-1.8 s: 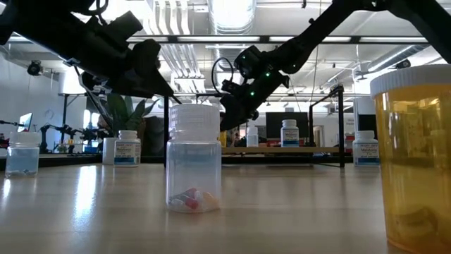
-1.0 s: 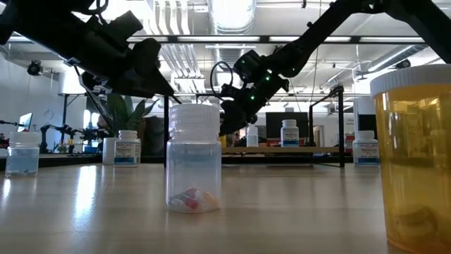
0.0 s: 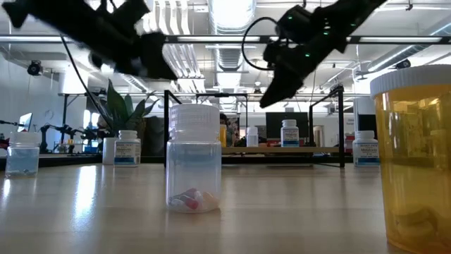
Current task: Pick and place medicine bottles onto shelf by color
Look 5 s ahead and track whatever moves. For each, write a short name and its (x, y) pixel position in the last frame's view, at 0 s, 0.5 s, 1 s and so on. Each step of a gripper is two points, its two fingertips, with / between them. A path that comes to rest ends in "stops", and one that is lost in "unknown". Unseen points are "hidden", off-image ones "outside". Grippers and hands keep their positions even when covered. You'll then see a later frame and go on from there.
white melatonin bottle: (128, 149) (128, 149) (128, 149) (133, 149) (141, 149) (147, 149) (157, 149) (161, 149) (197, 134) (268, 138) (305, 147)
robot's left gripper: (160, 72)/(176, 73) (121, 97)/(131, 93) (115, 125)/(119, 131) (126, 140)/(122, 150) (130, 142)/(124, 149) (141, 141)/(139, 148) (155, 145)/(158, 149) (162, 140)/(165, 141) (184, 121)/(187, 118) (280, 126)/(287, 124) (304, 143)/(313, 144)
robot's right gripper: (262, 103)/(261, 106) (285, 118)/(280, 121) (298, 127)/(292, 130) (298, 128)/(292, 131) (298, 129)/(293, 132) (299, 129)/(294, 132) (298, 129)/(294, 132) (293, 124)/(289, 128) (317, 113)/(313, 118) (343, 125)/(340, 130) (341, 124)/(338, 129)

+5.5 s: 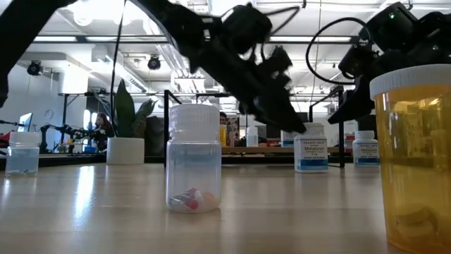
white melatonin bottle: (311, 148) (311, 148) (302, 136) (294, 124) (291, 125) (291, 132) (293, 132) stops
robot's left gripper: (288, 129)/(298, 130) (242, 119)/(256, 118) (235, 121)/(248, 116) (235, 120)/(248, 117) (235, 120)/(248, 117) (235, 120)/(248, 117) (235, 120)/(248, 116) (236, 120)/(249, 116) (236, 119)/(249, 115) (232, 109)/(246, 110) (209, 104)/(226, 96)
robot's right gripper: (333, 115)/(329, 119) (316, 118)/(308, 123) (307, 129)/(300, 131) (295, 109)/(293, 109) (286, 119)/(285, 118) (292, 121)/(291, 121) (291, 121)/(290, 122) (292, 120)/(290, 119) (285, 93)/(283, 95) (295, 93)/(287, 101) (299, 106)/(282, 115)

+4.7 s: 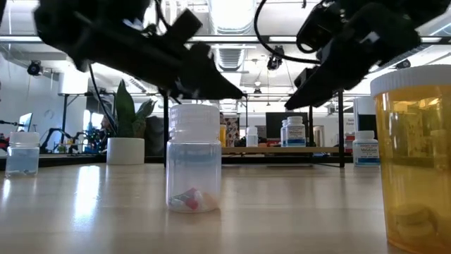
clear pill bottle with white cap: (194, 158) (194, 158) (194, 158) (201, 151) (247, 114) (267, 104) (251, 127) (254, 134) (254, 134) (249, 140) (253, 141)
robot's left gripper: (224, 95)/(239, 95) (188, 127)/(205, 122) (168, 158)/(187, 158) (168, 160)/(188, 159) (168, 160)/(188, 159) (170, 157)/(190, 155) (172, 155)/(192, 152) (172, 155)/(193, 152) (172, 155)/(193, 152) stops
robot's right gripper: (299, 98)/(289, 106) (286, 131)/(266, 136) (227, 131)/(206, 138) (186, 137)/(177, 138) (246, 70)/(241, 70) (260, 97)/(263, 98) (244, 122)/(248, 122) (248, 129)/(253, 129) (247, 129)/(253, 129) (244, 114)/(253, 114) (271, 115)/(272, 113)

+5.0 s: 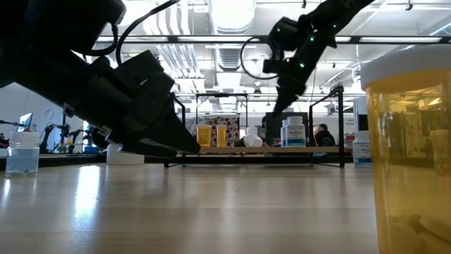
clear pill bottle with white cap: (253, 141) (261, 141) (266, 140) (270, 140) (273, 140) (276, 140) (278, 140) (279, 140) (274, 134) (265, 149) (253, 161)
robot's left gripper: (175, 153)/(195, 149) (194, 136)/(216, 134) (194, 135)/(216, 136) (195, 136)/(217, 136) (195, 136)/(217, 136) (195, 136)/(217, 137) (195, 136)/(217, 136) (195, 136)/(217, 136) (191, 135)/(212, 139) (186, 139)/(205, 144) (185, 138)/(204, 144)
robot's right gripper: (274, 117)/(274, 115) (277, 127)/(270, 121) (274, 138)/(262, 133) (274, 145)/(264, 141) (270, 144)/(263, 141) (263, 121)/(261, 119) (283, 132)/(277, 128) (282, 143)/(277, 140) (278, 138)/(275, 138) (272, 153)/(266, 154) (267, 154)/(254, 154)

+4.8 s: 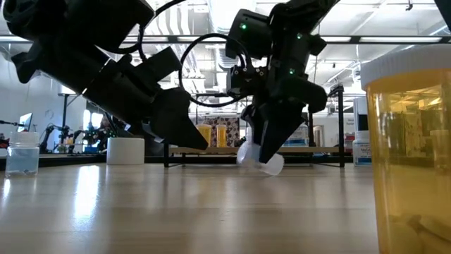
clear pill bottle with white cap: (260, 159) (246, 164) (246, 164) (244, 164) (245, 153) (243, 148) (253, 151) (273, 161) (262, 162) (268, 157) (277, 151)
robot's left gripper: (185, 138)/(204, 144) (189, 138)/(206, 146) (211, 157)/(225, 167) (213, 161)/(226, 170) (217, 165)/(234, 172) (232, 169)/(250, 180) (233, 169)/(250, 179) (234, 169)/(250, 178) (227, 171)/(241, 182) (189, 179)/(201, 189) (181, 181)/(193, 192)
robot's right gripper: (265, 160)/(257, 160) (278, 158)/(266, 157) (269, 171)/(262, 170) (263, 167)/(259, 166) (266, 143)/(263, 143) (257, 136)/(254, 136) (259, 134)/(255, 133) (277, 129)/(273, 127) (280, 133)/(268, 127) (269, 168)/(252, 162) (273, 160)/(265, 158)

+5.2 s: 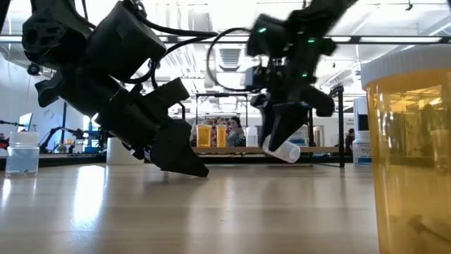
clear pill bottle with white cap: (281, 149) (264, 96) (252, 128) (253, 133) stops
robot's left gripper: (181, 180)/(193, 192) (184, 174)/(197, 184) (185, 173)/(199, 183) (186, 172)/(200, 182) (187, 172)/(201, 181) (188, 171)/(202, 179) (189, 171)/(203, 179) (189, 170)/(203, 179) (190, 170)/(205, 177) (201, 163)/(217, 168) (201, 162)/(218, 166)
robot's right gripper: (271, 147)/(265, 145) (245, 94)/(249, 95) (245, 119)/(251, 120) (247, 129)/(256, 130) (258, 127)/(268, 126) (260, 123)/(263, 124) (252, 137)/(252, 137) (243, 134)/(243, 134) (261, 113)/(261, 113) (313, 89)/(313, 89) (379, 60)/(379, 60)

